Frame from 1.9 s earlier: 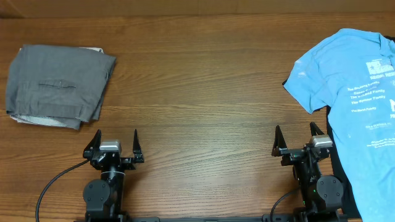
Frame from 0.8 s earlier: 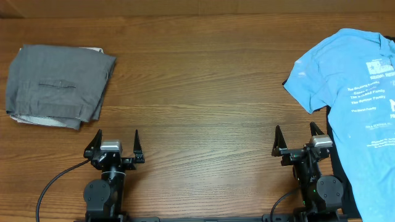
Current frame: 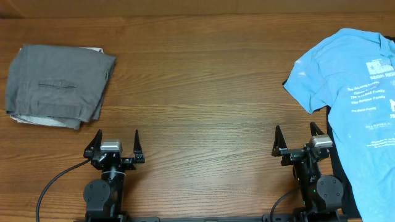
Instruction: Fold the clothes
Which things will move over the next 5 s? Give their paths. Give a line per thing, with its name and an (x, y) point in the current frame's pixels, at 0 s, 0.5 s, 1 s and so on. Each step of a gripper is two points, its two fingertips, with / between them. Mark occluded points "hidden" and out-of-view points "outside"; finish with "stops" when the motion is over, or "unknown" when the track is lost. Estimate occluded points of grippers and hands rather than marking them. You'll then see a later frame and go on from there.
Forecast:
robot's right gripper: (277, 127)/(310, 123) (277, 127)/(310, 123) (276, 129)/(308, 124) (298, 95)/(338, 94) (274, 57)/(309, 59) (283, 60)/(303, 66) (286, 66)/(298, 69) (285, 74)/(296, 77) (290, 76)/(293, 77) (301, 68)/(301, 68) (338, 89)/(338, 89)

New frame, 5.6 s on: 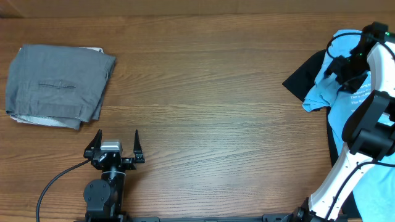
light blue printed t-shirt: (364, 111) (364, 111) (364, 111) (364, 111) (366, 111) (371, 113) (372, 103) (306, 116) (287, 125) (276, 131) (276, 131)
robot's right gripper: (324, 78)/(340, 89) (336, 69)/(347, 77) (335, 67)/(346, 75) (334, 79)/(335, 80) (343, 63)/(344, 63) (361, 26)/(361, 27) outside (267, 5)/(267, 5) (169, 31)/(169, 31) (148, 60)/(148, 60) (149, 60)/(149, 60)

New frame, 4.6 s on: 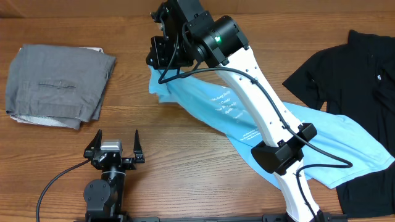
robot's left gripper: (101, 131)/(135, 130) (103, 128)/(137, 129) (133, 129)/(162, 142) (154, 118)/(175, 136) (160, 113)/(167, 118) (165, 106)/(169, 109) (166, 100)/(169, 102) (162, 103)/(168, 106) (159, 100)/(166, 103) (160, 94)/(167, 98) (161, 95)/(167, 98)
robot's right gripper: (149, 62)/(149, 62) (149, 61)/(150, 61) (157, 60)/(157, 60) (148, 62)/(148, 62) stops

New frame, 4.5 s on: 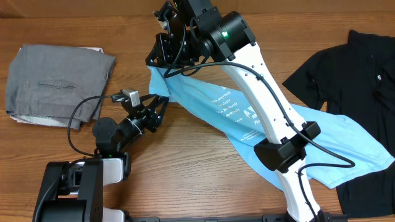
light blue printed t-shirt: (277, 131) (277, 131) (277, 131) (277, 131) (280, 133) (281, 134) (273, 134) (261, 134) stops
robot's left gripper: (160, 94)/(167, 98) (161, 95)/(167, 98) (170, 98)/(170, 98) (169, 106)/(169, 106) (165, 109)/(165, 109) (162, 106)/(162, 106) (142, 111)/(142, 111) (143, 120)/(143, 120) (167, 146)/(168, 146) (163, 161)/(169, 161) (154, 152)/(164, 152)
robot's right gripper: (149, 63)/(149, 63) (149, 63)/(149, 63) (149, 63)/(149, 63) (151, 61)/(151, 61) (149, 59)/(176, 61) (214, 45)/(241, 54) (226, 57)/(258, 64) (259, 104)/(286, 111) (259, 122)/(278, 128) stops

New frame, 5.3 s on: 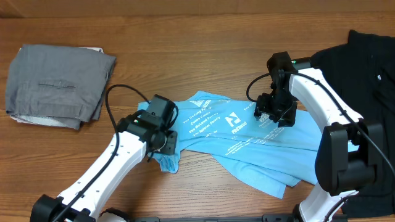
light blue printed t-shirt: (259, 136) (259, 136) (259, 136) (259, 136) (259, 136) (259, 136) (257, 136) (248, 129) (237, 120) (227, 111) (225, 109)
robot's left gripper: (159, 143)/(169, 144) (163, 136)/(172, 136) (166, 138)/(167, 138) (160, 137)/(161, 137) (158, 140)/(158, 140) (157, 140)/(157, 140) (144, 136)/(144, 135) (146, 133)/(146, 133) (148, 128)/(148, 128) stops
robot's right gripper: (258, 120)/(278, 126) (258, 120)/(278, 125) (258, 119)/(278, 124) (258, 119)/(278, 125) (258, 119)/(278, 125) (268, 126)/(268, 126) (253, 124)/(253, 124) (238, 112)/(238, 112) (223, 85)/(224, 85) (206, 79)/(206, 79) (264, 59)/(264, 59)

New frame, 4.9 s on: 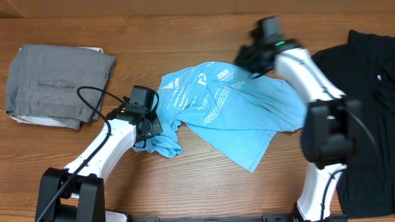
light blue printed t-shirt: (225, 109) (225, 109) (225, 109) (225, 109) (225, 109) (225, 109) (225, 109) (225, 110) (228, 117) stops
black shirt: (359, 112) (359, 112) (362, 115) (367, 119) (371, 122) stops
robot's left gripper: (148, 130)/(148, 130) (148, 129)/(148, 129) (147, 129)/(147, 129) (147, 129)/(147, 129) (147, 130)/(147, 130) (146, 133)/(146, 133) (146, 134)/(146, 134) (146, 136)/(146, 135) (145, 139)/(145, 139) (144, 145)/(144, 145) (148, 134)/(148, 134)
robot's right gripper: (244, 62)/(244, 62) (297, 72)/(297, 72) (326, 83)/(326, 83) (360, 78)/(365, 84) (342, 58)/(344, 60) (292, 84)/(292, 84) (261, 143)/(261, 143) (257, 150)/(257, 150) (278, 171)/(279, 171) (281, 171)/(283, 171) (281, 169)/(282, 169)

